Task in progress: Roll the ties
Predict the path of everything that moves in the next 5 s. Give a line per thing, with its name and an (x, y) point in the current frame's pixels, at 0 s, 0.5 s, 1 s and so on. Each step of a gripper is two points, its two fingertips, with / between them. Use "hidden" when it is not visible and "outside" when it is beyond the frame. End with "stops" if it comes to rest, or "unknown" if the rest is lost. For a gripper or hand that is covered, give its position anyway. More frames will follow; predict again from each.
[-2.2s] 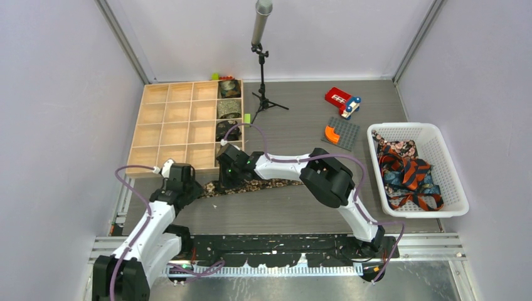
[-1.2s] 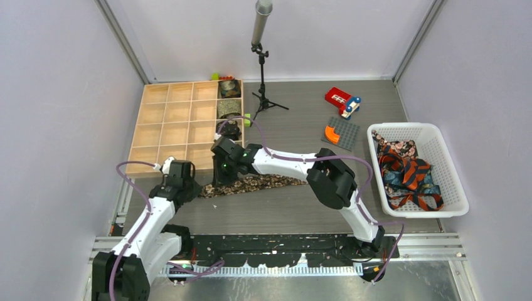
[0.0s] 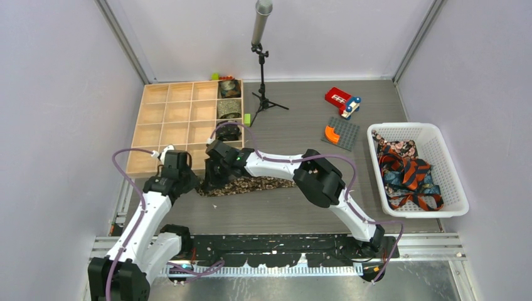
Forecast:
robot's left gripper: (195, 182)/(197, 181) (195, 182)/(197, 181) (190, 185)/(192, 184) (190, 185)/(191, 184) (193, 186)/(194, 185) (193, 184)/(194, 183) (191, 181)/(193, 180) (195, 183)/(197, 182) (198, 185)/(200, 184) (202, 185)/(205, 183) (199, 183)/(210, 179)
robot's right gripper: (204, 191)/(206, 191) (203, 190)/(205, 190) (211, 192)/(213, 192) (202, 188)/(204, 188) (209, 187)/(212, 187) (208, 188)/(210, 188) (199, 191)/(201, 191) (199, 192)/(201, 192) (209, 190)/(211, 189) (221, 184)/(226, 184) (216, 186)/(227, 186)

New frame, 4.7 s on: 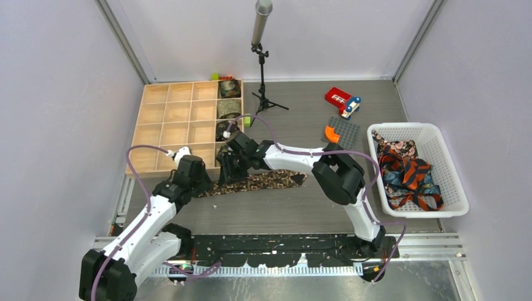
robot's left gripper: (201, 184)/(209, 180) (194, 182)/(206, 177) (175, 189)/(197, 176) (175, 189)/(195, 178) (179, 196)/(194, 182) (185, 194)/(198, 181) (187, 194)/(200, 183) stops
robot's right gripper: (220, 185)/(228, 184) (211, 187)/(223, 187) (206, 183)/(217, 183) (212, 187)/(213, 187) (212, 188)/(213, 188) (219, 187)/(220, 187) (221, 187)/(222, 187) (216, 187)/(218, 187) stops

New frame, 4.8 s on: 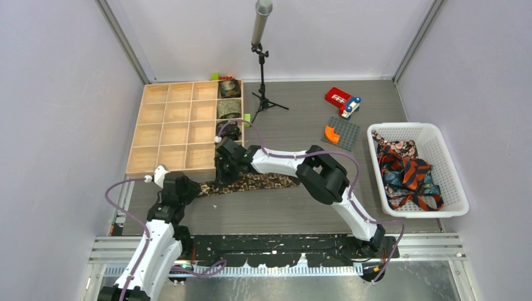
robot's left gripper: (191, 190)/(196, 184) (190, 192)/(195, 184) (191, 195)/(196, 188) (194, 191)/(196, 189) (194, 189)/(195, 187) (192, 186)/(193, 185) (191, 182)/(192, 181) (200, 182)/(201, 180) (207, 182)/(208, 181) (215, 179)/(217, 178) (212, 179)/(222, 176)
robot's right gripper: (216, 188)/(218, 188) (216, 188)/(217, 188) (215, 188)/(217, 188) (215, 188)/(217, 188) (214, 188)/(220, 187) (213, 188)/(217, 188) (208, 188)/(212, 188) (207, 189)/(211, 188) (215, 188)/(219, 187) (231, 182)/(235, 182) (237, 181)/(241, 180)

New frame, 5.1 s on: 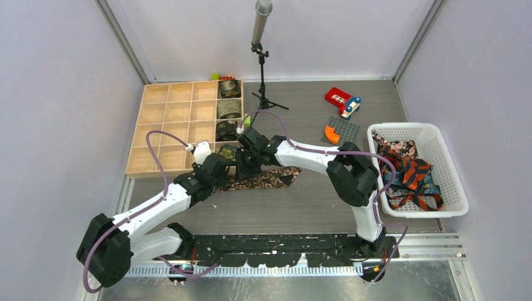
robot's left gripper: (212, 177)/(223, 173) (202, 174)/(219, 168) (181, 180)/(202, 169) (185, 186)/(204, 176) (194, 190)/(212, 179) (204, 188)/(218, 179) (210, 183)/(217, 178) (212, 180)/(215, 178) (210, 177)/(212, 175) (209, 175)/(212, 173) (216, 175)/(219, 173)
robot's right gripper: (236, 180)/(241, 180) (228, 175)/(237, 175) (210, 174)/(216, 173) (219, 182)/(223, 181) (228, 184)/(231, 183) (231, 183)/(233, 182) (225, 180)/(229, 180) (228, 172)/(231, 172) (225, 179)/(228, 179) (221, 181)/(224, 181) (222, 182)/(225, 182)

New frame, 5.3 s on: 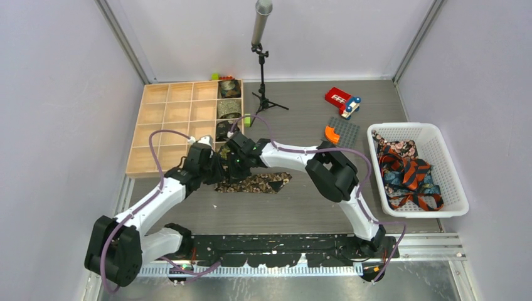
robot's left gripper: (223, 176)/(227, 175) (228, 177)/(231, 176) (224, 178)/(236, 175) (222, 177)/(234, 174) (217, 175)/(226, 173) (214, 179)/(228, 176) (205, 179)/(222, 174) (206, 187)/(225, 180) (210, 188)/(227, 180) (213, 184)/(228, 176) (214, 184)/(227, 177)
robot's right gripper: (228, 183)/(231, 183) (235, 176)/(238, 176) (235, 173)/(239, 173) (234, 172)/(239, 172) (222, 168)/(226, 168) (224, 173)/(229, 173) (231, 183)/(235, 183) (231, 184)/(234, 184) (230, 185)/(234, 185) (232, 182)/(236, 182) (234, 178)/(240, 178)

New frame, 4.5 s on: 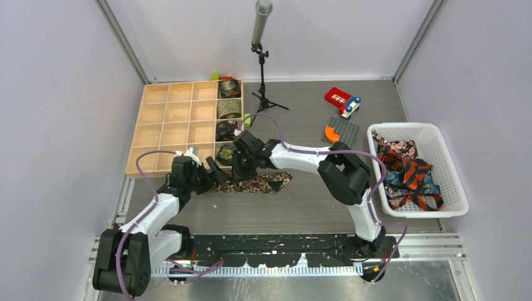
dark floral patterned tie: (253, 183) (253, 183) (253, 183) (254, 182) (250, 184) (245, 186) (243, 188) stops
robot's left gripper: (213, 184)/(228, 176) (214, 184)/(227, 177) (217, 181)/(229, 175) (223, 178)/(231, 173) (224, 179)/(228, 176) (214, 179)/(218, 177) (213, 179)/(218, 178) (220, 179)/(225, 179) (225, 180)/(230, 180) (227, 180)/(236, 180) (228, 179)/(241, 179)
robot's right gripper: (232, 181)/(237, 181) (234, 178)/(240, 178) (238, 177)/(244, 177) (238, 178)/(243, 178) (235, 179)/(240, 180) (223, 183)/(227, 184) (218, 184)/(221, 185) (227, 184)/(231, 185) (245, 176)/(249, 177) (253, 182)/(257, 183) (251, 179)/(255, 180)

